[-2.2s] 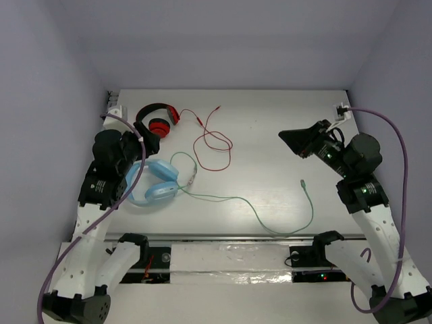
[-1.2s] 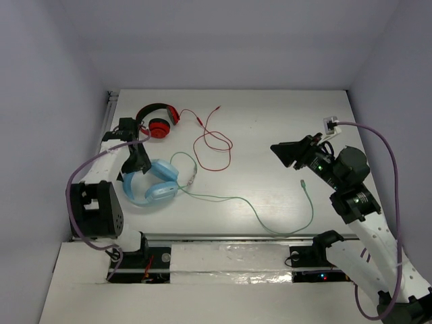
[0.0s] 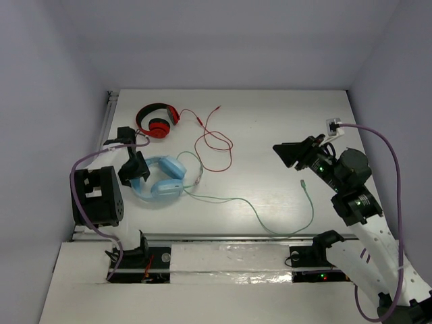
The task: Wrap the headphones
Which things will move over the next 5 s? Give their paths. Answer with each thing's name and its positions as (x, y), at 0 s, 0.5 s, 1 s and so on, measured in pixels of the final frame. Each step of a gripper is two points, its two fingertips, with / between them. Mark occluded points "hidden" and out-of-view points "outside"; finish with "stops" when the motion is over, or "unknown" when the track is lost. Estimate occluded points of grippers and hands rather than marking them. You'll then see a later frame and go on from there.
light blue headphones: (161, 179) (170, 177) (175, 162) (186, 141) (192, 128) (194, 128) (196, 131) (197, 131) (196, 131) (200, 149) (206, 167)
green headphone cable: (246, 201) (251, 204) (252, 200) (254, 190) (255, 185) (255, 185) (254, 186) (255, 186) (260, 179) (261, 164) (249, 170)
robot's left gripper: (132, 185)/(145, 181) (141, 182)/(155, 178) (148, 173)/(151, 172) (159, 145)/(161, 144) (175, 129)/(177, 129) (178, 129)/(180, 129) (180, 131)/(181, 130) (183, 131)/(184, 131) (174, 132)/(176, 131) (175, 149)/(178, 149) (175, 164)/(178, 164)
robot's right gripper: (274, 146)/(281, 144) (274, 146)/(282, 144) (275, 146)/(275, 146) (246, 159)/(256, 154) (228, 154)/(239, 149) (218, 143)/(225, 138) (215, 145)/(219, 139) (203, 150)/(205, 146) (229, 128)/(229, 128) (258, 87)/(258, 87) (210, 109)/(210, 109)

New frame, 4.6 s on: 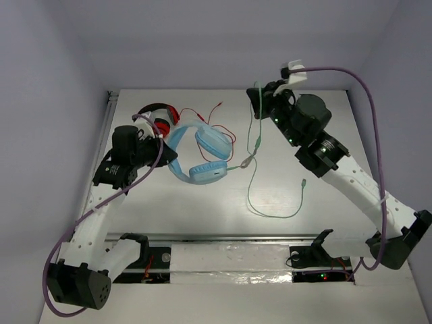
light blue headphones: (202, 153) (207, 170) (216, 175) (220, 171) (219, 169) (218, 167) (218, 166) (218, 163) (218, 163) (221, 166) (224, 172)
green headphone cable: (260, 162) (247, 172) (242, 181) (249, 185) (247, 181) (240, 174) (234, 170) (233, 168) (234, 170) (236, 174) (237, 178)
robot's left gripper: (174, 154)/(177, 154) (177, 169)/(180, 169) (192, 172)/(195, 173) (195, 166)/(197, 167) (192, 159)/(195, 160) (187, 160)/(190, 160) (191, 164)/(194, 164) (193, 158)/(195, 158) (191, 157)/(193, 157) (196, 157)/(198, 157) (204, 164)/(206, 165)
robot's right gripper: (247, 89)/(247, 89) (205, 109)/(205, 109) (194, 118)/(194, 118) (209, 120)/(209, 120) (213, 122)/(216, 120) (220, 98)/(220, 98) (188, 108)/(188, 108) (186, 115)/(199, 110) (208, 118)/(219, 113) (198, 153)/(205, 144) (190, 154)/(193, 142)

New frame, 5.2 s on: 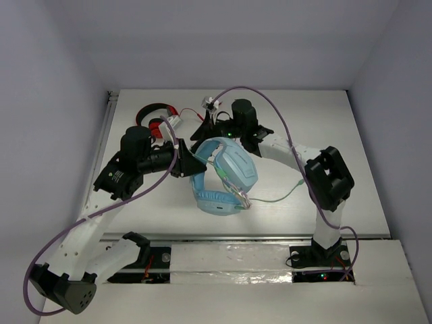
light blue headphones: (224, 176) (223, 174) (222, 170) (220, 150) (219, 146) (221, 150) (222, 154) (219, 150) (214, 134) (211, 120) (203, 116)
green headphone cable: (237, 181) (237, 178) (238, 174) (236, 171) (234, 172) (234, 177) (237, 173) (239, 167) (240, 168) (237, 167) (236, 169)
robot's left gripper: (205, 167)/(207, 167) (205, 170)/(207, 170) (198, 161)/(201, 161) (191, 144)/(194, 145) (189, 139)/(192, 140) (195, 145)/(198, 146) (195, 145)/(197, 146) (188, 139)/(191, 140) (177, 129)/(181, 129) (177, 119)/(180, 118) (171, 121)/(174, 120)
robot's right gripper: (188, 153)/(190, 141) (185, 141)/(185, 141) (210, 122)/(210, 122) (211, 139)/(212, 139) (193, 159)/(193, 157) (186, 162)/(184, 160) (209, 132)/(209, 132) (220, 138)/(220, 138) (209, 154)/(209, 154) (204, 168)/(204, 165) (206, 172)/(206, 172)

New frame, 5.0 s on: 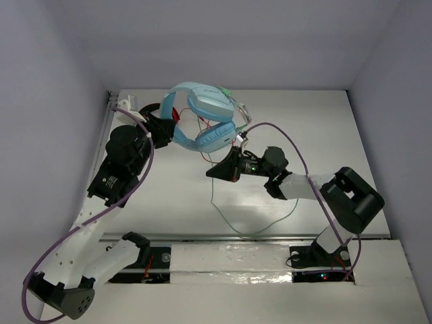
light blue headphones: (203, 116) (187, 116) (188, 131) (203, 160) (212, 172) (214, 163) (211, 151) (211, 147) (211, 144) (212, 151) (221, 174)
green headphone cable: (236, 169) (228, 171) (231, 185) (240, 204) (246, 213) (250, 213) (251, 209) (251, 207) (248, 205) (246, 204) (251, 203)
robot's left gripper: (171, 121)/(174, 119) (156, 128)/(158, 126) (156, 142)/(159, 140) (173, 161)/(176, 160) (180, 174)/(183, 174) (181, 162)/(184, 162) (178, 151)/(181, 151) (177, 148)/(180, 148) (181, 146)/(184, 145) (177, 155)/(180, 154) (194, 173)/(197, 173)
robot's right gripper: (206, 172)/(206, 172) (205, 180)/(205, 180) (208, 192)/(208, 192) (214, 172)/(215, 171) (220, 160)/(220, 160) (235, 204)/(241, 200) (220, 225)/(227, 221) (223, 220)/(229, 218) (227, 226)/(227, 226) (213, 227)/(213, 227) (234, 194)/(234, 194)

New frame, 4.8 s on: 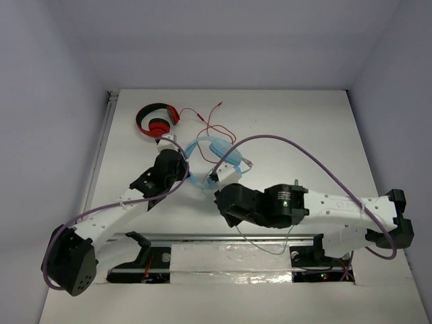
light blue headphones: (215, 163) (229, 187) (234, 193) (232, 185) (238, 177) (239, 162) (230, 138) (228, 126) (215, 120) (206, 145) (205, 173)
green headphone cable: (250, 205) (253, 202) (257, 196) (256, 191) (258, 183) (259, 170) (253, 159) (249, 153) (228, 150) (218, 167) (215, 188)
robot's left gripper: (185, 166)/(188, 165) (199, 181)/(202, 182) (205, 185)/(208, 186) (203, 174)/(206, 174) (205, 162)/(208, 163) (214, 153)/(216, 154) (204, 130)/(206, 131) (206, 122)/(208, 122) (195, 125)/(197, 124) (164, 141)/(166, 139) (175, 178)/(178, 177)
robot's right gripper: (222, 210)/(222, 210) (246, 175)/(246, 175) (257, 162)/(257, 162) (259, 160)/(259, 160) (249, 160)/(254, 160) (241, 169)/(249, 168) (242, 184)/(250, 184) (243, 192)/(247, 193) (216, 210)/(216, 210) (198, 232)/(198, 232) (203, 215)/(203, 215)

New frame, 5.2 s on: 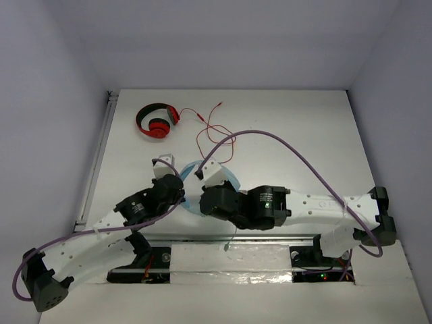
light blue headphones: (211, 188) (221, 190) (228, 195) (226, 190) (227, 186) (234, 184) (237, 179) (241, 176) (245, 162) (245, 145) (242, 144)
green headphone cable: (219, 201) (227, 197) (232, 194) (229, 189) (229, 184) (234, 182) (237, 178) (240, 176) (244, 162) (246, 146) (243, 145)
robot's left gripper: (178, 188)/(182, 188) (189, 184)/(192, 184) (196, 182)/(199, 183) (194, 178)/(197, 179) (196, 172)/(199, 173) (202, 167)/(205, 168) (208, 163)/(211, 164) (210, 160)/(213, 161) (214, 152)/(217, 152) (215, 141)/(218, 139) (212, 144)/(215, 142)
robot's right gripper: (214, 194)/(215, 194) (235, 168)/(239, 167) (245, 158)/(252, 155) (258, 150)/(264, 148) (257, 165)/(257, 165) (261, 156)/(262, 156) (245, 172)/(252, 168) (243, 175)/(247, 172) (245, 178)/(246, 178) (236, 178)/(237, 178) (230, 179)/(231, 180)

